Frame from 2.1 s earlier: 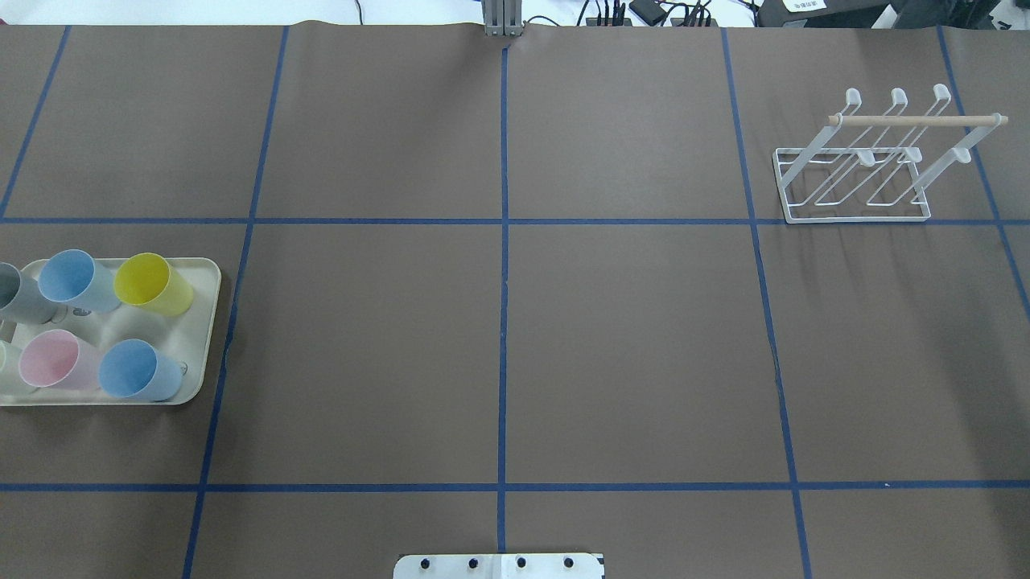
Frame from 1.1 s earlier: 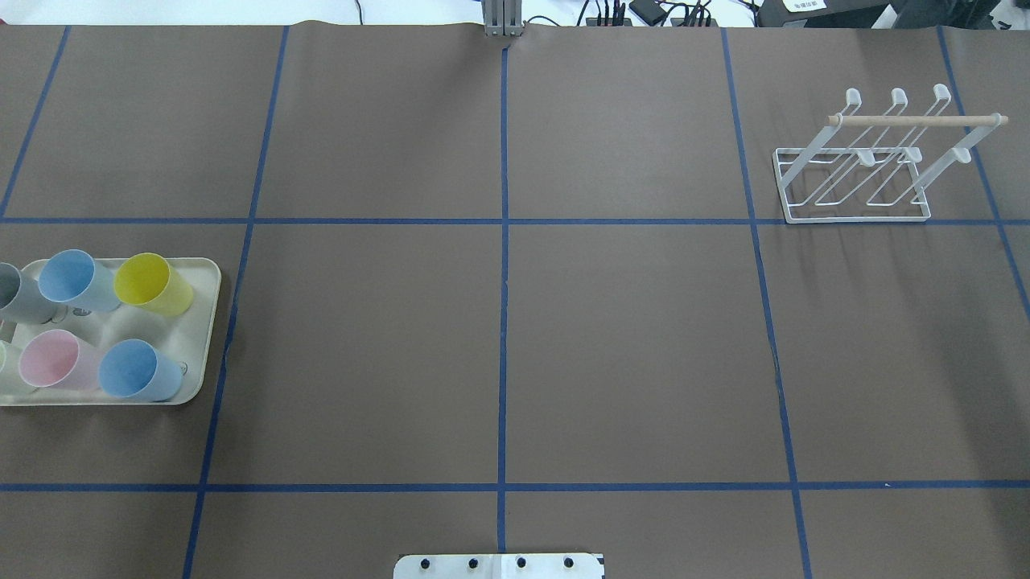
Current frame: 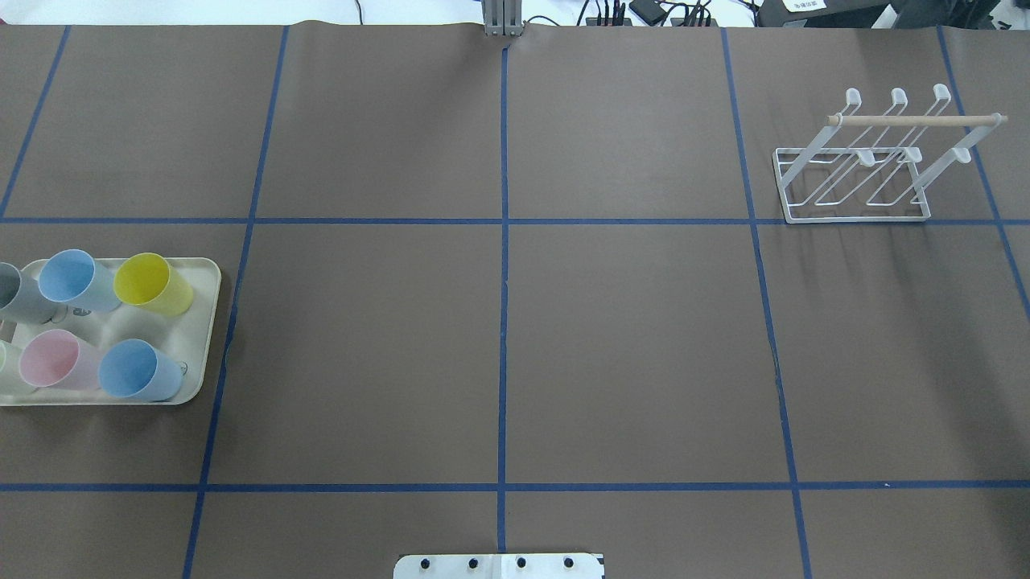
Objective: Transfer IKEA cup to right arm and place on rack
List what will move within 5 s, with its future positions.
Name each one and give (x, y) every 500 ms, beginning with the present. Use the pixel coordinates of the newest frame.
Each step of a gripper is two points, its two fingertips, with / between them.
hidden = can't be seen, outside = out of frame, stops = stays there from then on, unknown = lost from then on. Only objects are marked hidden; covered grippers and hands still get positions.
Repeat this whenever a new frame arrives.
grey cup: (21, 294) (21, 294) (21, 294) (21, 294) (21, 294) (21, 294) (21, 294) (25, 294) (18, 262) (8, 221) (33, 185)
robot's left gripper: outside outside outside outside outside outside outside outside (2, 261)/(3, 262) outside outside
robot's right gripper: outside outside outside (1022, 258)/outside (955, 268)/(1000, 252) (924, 276)/(971, 258) (919, 277)/(966, 259) (919, 277)/(966, 260) (916, 276)/(962, 257) (888, 253)/(928, 230) (804, 223)/(839, 197)

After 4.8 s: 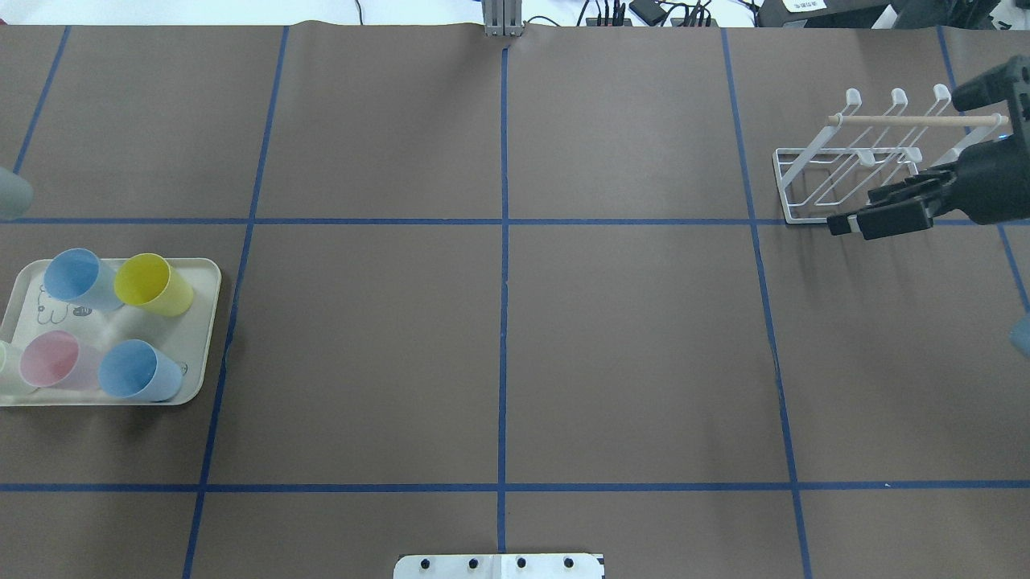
grey cup: (2, 193) (103, 167) (206, 145) (332, 180) (444, 214) (457, 243) (469, 271) (479, 293) (478, 301) stops
robot's left gripper: outside (10, 148)/(11, 147) (166, 159)/(166, 158) (330, 194)/(330, 193) (406, 228)/(406, 227) (421, 256)/(422, 255) (431, 278)/(432, 278) (440, 306)/(441, 306) stops
robot's right gripper: (834, 227)/(871, 202) (728, 223)/(761, 191) (603, 224)/(649, 183) (530, 268)/(575, 214) (500, 311)/(537, 247) (487, 328)/(521, 262) (481, 334)/(515, 266) (477, 338)/(512, 270) (472, 350)/(504, 281) (475, 352)/(505, 288) (473, 349)/(501, 289)

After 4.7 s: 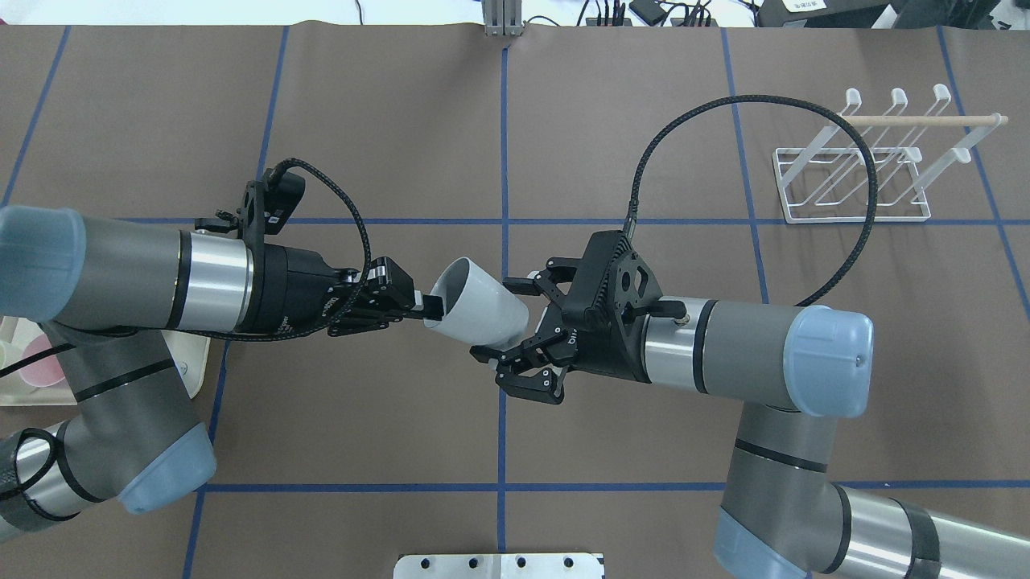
grey cup: (478, 304) (479, 305) (481, 305) (497, 306) (532, 285) (581, 230) (661, 174) (772, 135) (873, 102) (956, 65) (966, 39)
robot's left gripper: (439, 308)/(440, 308) (439, 309)/(440, 308) (425, 315)/(450, 298) (367, 300)/(408, 278) (241, 264)/(280, 253) (105, 234)/(146, 243) (47, 225)/(91, 242) stops
robot's right gripper: (474, 351)/(504, 288) (473, 348)/(500, 291) (476, 348)/(501, 297) (487, 354)/(511, 305) (527, 328)/(552, 283) (578, 264)/(605, 224) (648, 212)/(676, 170) (803, 161)/(829, 111) (924, 134)/(931, 78) (1001, 73)/(983, 23) (1011, 42)/(980, 1)

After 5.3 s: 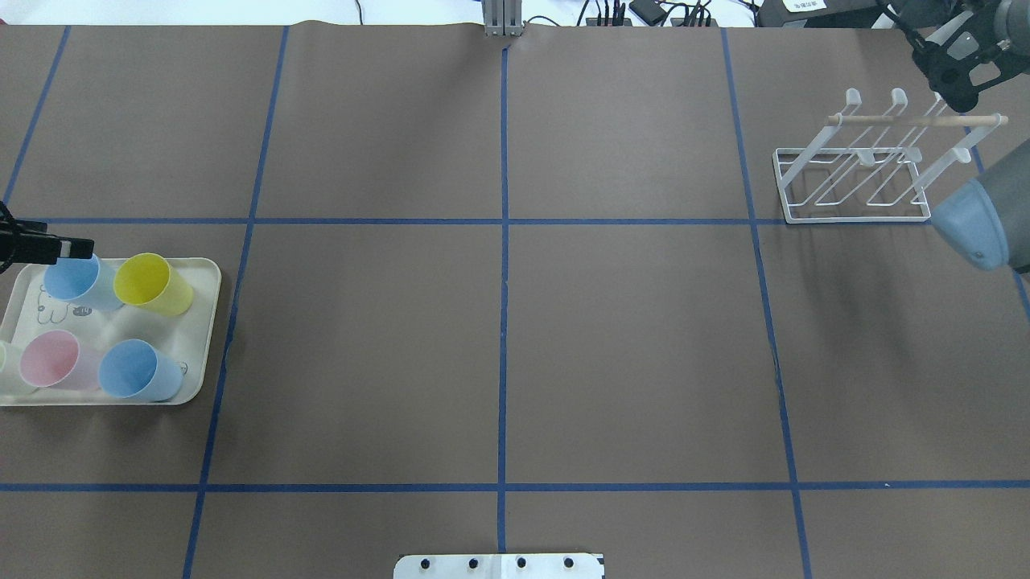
grey cup: (959, 42) (942, 52) (922, 70) (912, 82) (903, 92) (893, 102) (884, 110) (884, 111) (884, 111) hidden hidden
robot's left gripper: (48, 232)/(91, 250) (49, 232)/(92, 250) (50, 233)/(93, 250) (49, 233)/(92, 251) (49, 233)/(92, 251) (49, 233)/(92, 251) (49, 234)/(92, 251) (50, 234)/(93, 251) (50, 231)/(94, 248) (41, 210)/(88, 229) (11, 209)/(63, 233)
robot's right gripper: (1003, 45)/(971, 6) (981, 54)/(950, 16) (965, 74)/(935, 37) (957, 82)/(927, 46) (956, 88)/(926, 53) (942, 96)/(914, 60) (939, 98)/(913, 61) (940, 103)/(910, 57) (911, 99)/(889, 42) (824, 126)/(836, 56) (706, 167)/(747, 109)

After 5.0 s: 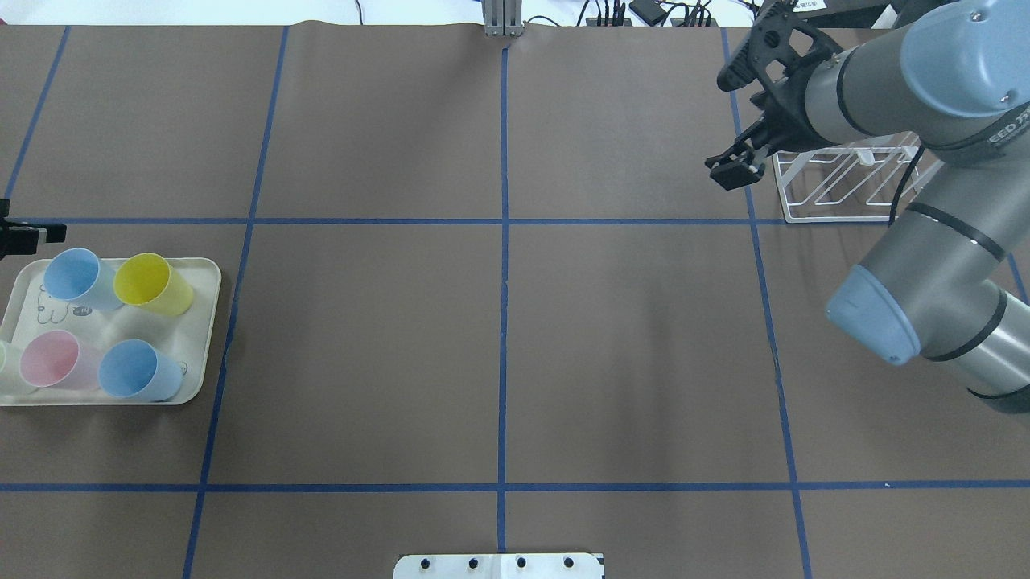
light blue cup: (82, 280) (82, 280) (83, 280) (84, 280) (85, 280) (84, 280) (82, 278) (60, 233) (92, 210) (178, 232) (268, 247)
robot's left gripper: (12, 209)/(64, 233) outside/(47, 237) outside/(50, 253) (33, 251)/(67, 267) (50, 262)/(68, 270) (58, 266)/(63, 269) (55, 259)/(55, 260) (21, 213)/(22, 213) (53, 193)/(54, 193) (140, 207)/(141, 207) (240, 241)/(241, 241)
robot's right gripper: (712, 165)/(751, 107) (584, 214)/(628, 162) (552, 226)/(594, 173) (549, 229)/(591, 176) (549, 230)/(592, 177) (550, 230)/(592, 178) (547, 241)/(587, 188) (543, 262)/(579, 209) (507, 288)/(542, 231) (481, 329)/(510, 263) (469, 351)/(491, 279)

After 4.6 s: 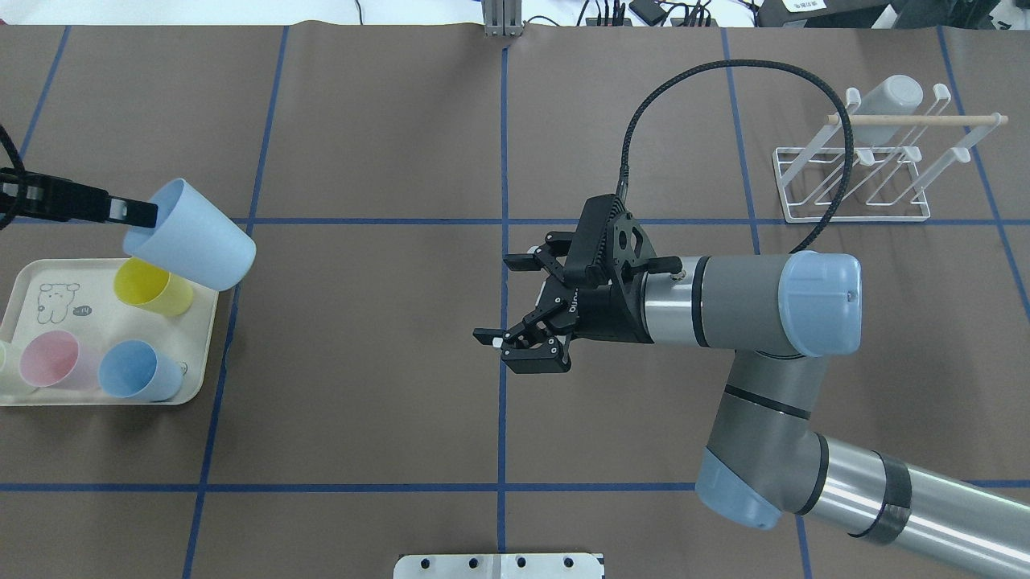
light blue cup: (190, 235) (280, 248) (369, 262) (425, 277) (437, 293) (446, 307) (450, 307) (453, 307) (457, 307) (458, 300) (460, 294)
robot's left gripper: (152, 214)/(153, 214) (257, 243)/(257, 243) (353, 255)/(354, 255) (385, 270)/(386, 269) (398, 286)/(399, 286) (406, 299)/(407, 299) (412, 310)/(413, 310) (414, 314)/(415, 314) (416, 315)/(416, 315) (421, 318)/(425, 317) (398, 319)/(432, 312)
robot's right gripper: (479, 332)/(506, 265) (468, 353)/(490, 280) (464, 359)/(486, 285) (463, 361)/(485, 287) (462, 362)/(484, 288) (461, 362)/(482, 288) (460, 359)/(483, 285) (459, 354)/(480, 287) (457, 349)/(475, 290) (459, 344)/(478, 286) (461, 337)/(480, 282)

